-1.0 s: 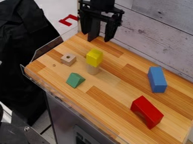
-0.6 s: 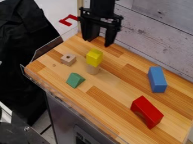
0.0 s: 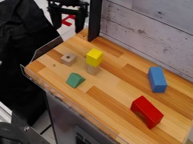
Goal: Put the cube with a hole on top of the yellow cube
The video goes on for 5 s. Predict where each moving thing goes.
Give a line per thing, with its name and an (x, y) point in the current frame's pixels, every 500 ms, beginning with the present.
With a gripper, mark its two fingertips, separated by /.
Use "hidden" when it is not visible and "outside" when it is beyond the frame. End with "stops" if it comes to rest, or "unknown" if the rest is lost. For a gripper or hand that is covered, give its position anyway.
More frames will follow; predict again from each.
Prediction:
wooden cube with hole: (68, 59) (68, 59) (68, 59) (68, 59) (68, 59) (69, 58) (69, 57) (72, 53) (76, 48) (79, 42) (84, 41)
black robot gripper: (57, 28)/(78, 32) (50, 41)/(68, 47) (53, 50)/(69, 57) (55, 51)/(72, 58) (58, 52)/(74, 59) (60, 53)/(75, 59) (62, 54)/(75, 59) (65, 51)/(77, 56) (69, 46)/(81, 51) (73, 40)/(85, 46) (77, 39)/(89, 45)

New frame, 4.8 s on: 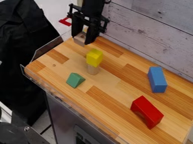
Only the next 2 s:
wooden cube with hole: (82, 39) (87, 43) (91, 48) (92, 51) (93, 52)
black robot gripper: (75, 37)/(87, 44) (80, 41)/(92, 48) (84, 46)/(97, 52) (85, 48)/(99, 54) (83, 48)/(103, 57)

